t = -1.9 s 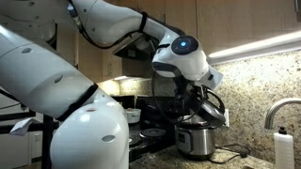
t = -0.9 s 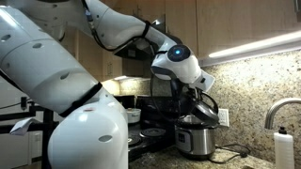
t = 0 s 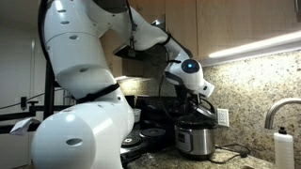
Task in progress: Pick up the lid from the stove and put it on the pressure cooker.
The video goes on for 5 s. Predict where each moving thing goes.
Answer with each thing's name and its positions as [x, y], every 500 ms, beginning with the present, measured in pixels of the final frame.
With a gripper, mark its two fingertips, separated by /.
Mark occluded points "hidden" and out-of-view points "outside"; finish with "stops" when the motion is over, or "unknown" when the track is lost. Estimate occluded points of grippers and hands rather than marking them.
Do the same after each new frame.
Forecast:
black pressure cooker lid: [199, 113] [196, 116] [196, 118] stops
gripper: [198, 100]/[197, 99] [187, 105]/[186, 103] [186, 108]/[185, 107] [188, 107]/[188, 106] [189, 108]/[189, 107] [185, 110]/[185, 109] [184, 111]/[184, 110] [186, 111]/[185, 110] [186, 112]/[185, 111] [192, 111]/[192, 110] [196, 111]/[196, 110]

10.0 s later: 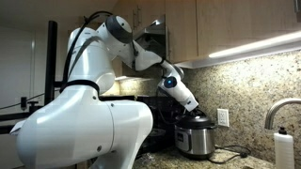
gripper: [199, 112]/[199, 111] [199, 113]/[200, 112] [199, 113]/[199, 112] [198, 113]/[199, 110] [197, 112]/[202, 104] [196, 112]/[202, 101] [189, 113]/[195, 102] [188, 115]/[194, 103] [192, 115]/[197, 102] [194, 125]/[198, 111] [196, 133]/[197, 119]

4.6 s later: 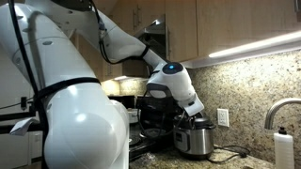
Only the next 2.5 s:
gripper: [194, 128]/[198, 114] [196, 133]/[197, 119] [195, 124]/[194, 112] [197, 116]/[197, 105] [201, 118]/[203, 105] [205, 117]/[209, 102]

